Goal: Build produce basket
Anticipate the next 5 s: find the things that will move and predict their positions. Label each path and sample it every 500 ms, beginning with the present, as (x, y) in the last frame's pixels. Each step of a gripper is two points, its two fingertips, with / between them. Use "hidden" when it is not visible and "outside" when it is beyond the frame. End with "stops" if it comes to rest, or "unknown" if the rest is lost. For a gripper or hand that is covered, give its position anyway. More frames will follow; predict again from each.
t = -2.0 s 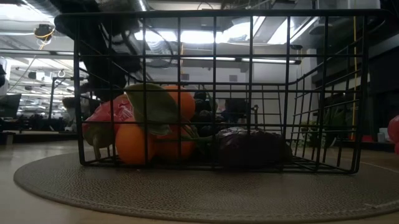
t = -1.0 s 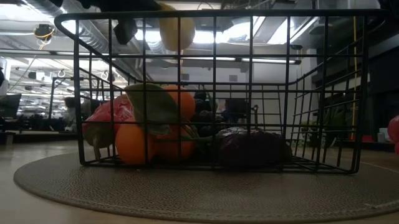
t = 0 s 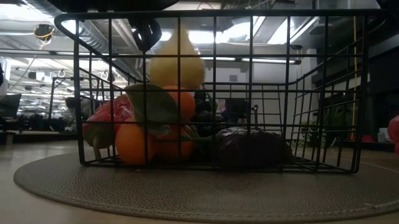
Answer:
yellow bell pepper: (177, 62) (135, 76) stops
robot's left gripper: (177, 2)/outside outside (154, 7)/outside (150, 11)/outside (151, 21)/(150, 8) (151, 23)/(150, 10) (152, 33)/(153, 23) (153, 40)/(154, 31) stops
robot's right gripper: outside outside outside outside outside (238, 32)/(249, 36) (211, 90)/(222, 95) (207, 111)/(218, 116) (184, 105)/(193, 115) (179, 104)/(189, 112) (190, 115)/(201, 120)

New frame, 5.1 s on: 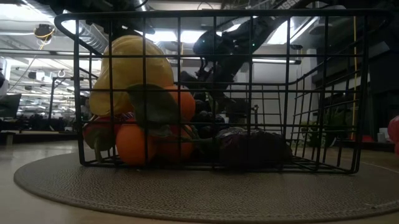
yellow bell pepper: (132, 77) (132, 77) (132, 77) (132, 77) (132, 77) (132, 77) (132, 77) (127, 73) stops
round brown placemat: (215, 184) (215, 184) (215, 184) (215, 184) (215, 184) (215, 184) (215, 184) (210, 188) stops
robot's left gripper: (153, 41)/(154, 33) (153, 41)/(154, 33) (153, 41)/(154, 33) (153, 41)/(154, 33) (153, 41)/(154, 33) (151, 45)/(153, 36) (149, 45)/(151, 37) (149, 46)/(151, 38) (149, 46)/(151, 37) (148, 46)/(150, 38) (147, 49)/(149, 40)
robot's right gripper: (187, 115)/(198, 121) (157, 103)/(167, 114) (173, 112)/(184, 119) (182, 134)/(194, 139) (163, 125)/(175, 132) (157, 98)/(166, 105) (172, 119)/(181, 123) (164, 120)/(171, 123) (162, 124)/(169, 127) (156, 131)/(164, 135) (156, 121)/(166, 125)

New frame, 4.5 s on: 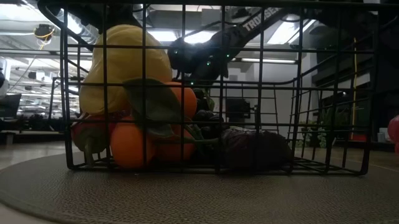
green pear: hidden hidden hidden hidden hidden hidden hidden (165, 26) hidden hidden (203, 61)
robot's left gripper: (148, 46)/(150, 38) (147, 49)/(149, 40) (109, 95)/(113, 91) (112, 118)/(118, 116) (118, 138)/(124, 139) (124, 143)/(129, 144) (127, 142)/(127, 142) (143, 94)/(143, 93) outside outside outside
robot's right gripper: (156, 131)/(164, 135) (156, 121)/(166, 125) (170, 75)/(179, 81) outside/(189, 7) outside outside outside outside outside outside outside

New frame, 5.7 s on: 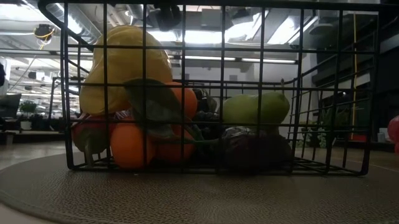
yellow bell pepper: (126, 72) (126, 72) (126, 72) (126, 72) (126, 72) (126, 72) (126, 72) (126, 72) (112, 70) (99, 68) (99, 68)
green pear: (256, 111) (256, 111) (256, 111) (256, 111) (256, 111) (256, 111) (256, 111) (256, 111) (244, 112) (232, 113) (232, 113)
red bell pepper: (397, 134) (397, 134) (397, 134) (397, 134) (397, 134) (397, 134) (373, 135) (334, 136) (326, 136) stops
black wire basket: (218, 88) (218, 88) (218, 88) (218, 88) (218, 88) (218, 88) (218, 88) (218, 88) (201, 88) (183, 87) (183, 87)
round brown placemat: (209, 189) (209, 189) (209, 189) (209, 189) (209, 189) (209, 189) (209, 189) (209, 189) (199, 190) (190, 190) (190, 190)
robot's left gripper: outside outside (184, 4)/outside (183, 10)/outside (185, 19)/(185, 4) (186, 22)/(186, 8) (186, 22)/(186, 7) (187, 22)/(186, 8) (184, 28)/(184, 14) (181, 32)/(181, 19) (163, 48)/(164, 34)
robot's right gripper: outside outside/(271, 3) outside/(282, 2) (314, 28)/(329, 34) outside outside outside (315, 139)/(339, 153) (276, 108)/(293, 125) (287, 83)/(303, 93) (297, 89)/(314, 101)

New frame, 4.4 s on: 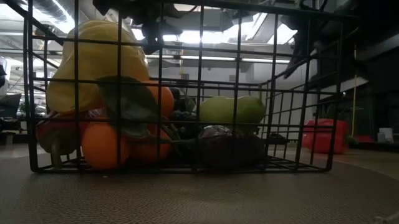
yellow bell pepper: (99, 68) (99, 68) (99, 68) (99, 68) (116, 71) (124, 76) stops
green pear: (232, 113) (232, 113) (232, 113) (232, 113) (247, 113) (251, 114) stops
red bell pepper: (325, 136) (325, 136) (325, 136) (325, 136) (325, 136) (325, 136) (325, 136) (320, 136) (315, 136) (309, 136) (297, 110)
black wire basket: (183, 87) (183, 87) (183, 87) (183, 87) (205, 88) (213, 91) stops
round brown placemat: (190, 190) (190, 190) (190, 190) (190, 190) (200, 189) (205, 188) stops
robot's left gripper: (182, 31)/(182, 18) (175, 38)/(176, 25) (78, 50)/(78, 37) (71, 80)/(67, 70) (107, 91)/(104, 83) (122, 94)/(123, 89) (115, 90)/(116, 84) (116, 90)/(118, 84) stops
robot's right gripper: (279, 84)/(294, 97) (294, 81)/(311, 94) (302, 97)/(319, 106) (290, 99)/(308, 107) (283, 94)/(301, 104) (306, 100)/(325, 106) (355, 126)/(376, 125) (350, 154)/(368, 154) (322, 153)/(335, 153) (319, 152)/(327, 152) (322, 148)/(322, 148)

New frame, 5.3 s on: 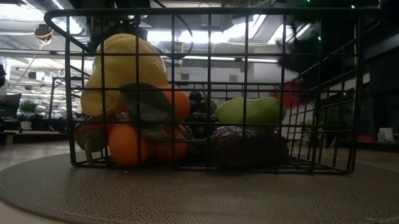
red bell pepper: (290, 94) (228, 1) (224, 29) (220, 56) (216, 83) stops
robot's right gripper: (306, 113)/(306, 113) (247, 16)/(247, 16) outside outside (244, 5)/(246, 14) (232, 34)/(237, 41) (222, 91)/(230, 98) (217, 126)/(223, 128) (216, 143)/(222, 146) (218, 142)/(222, 143) (221, 96)/(224, 97)

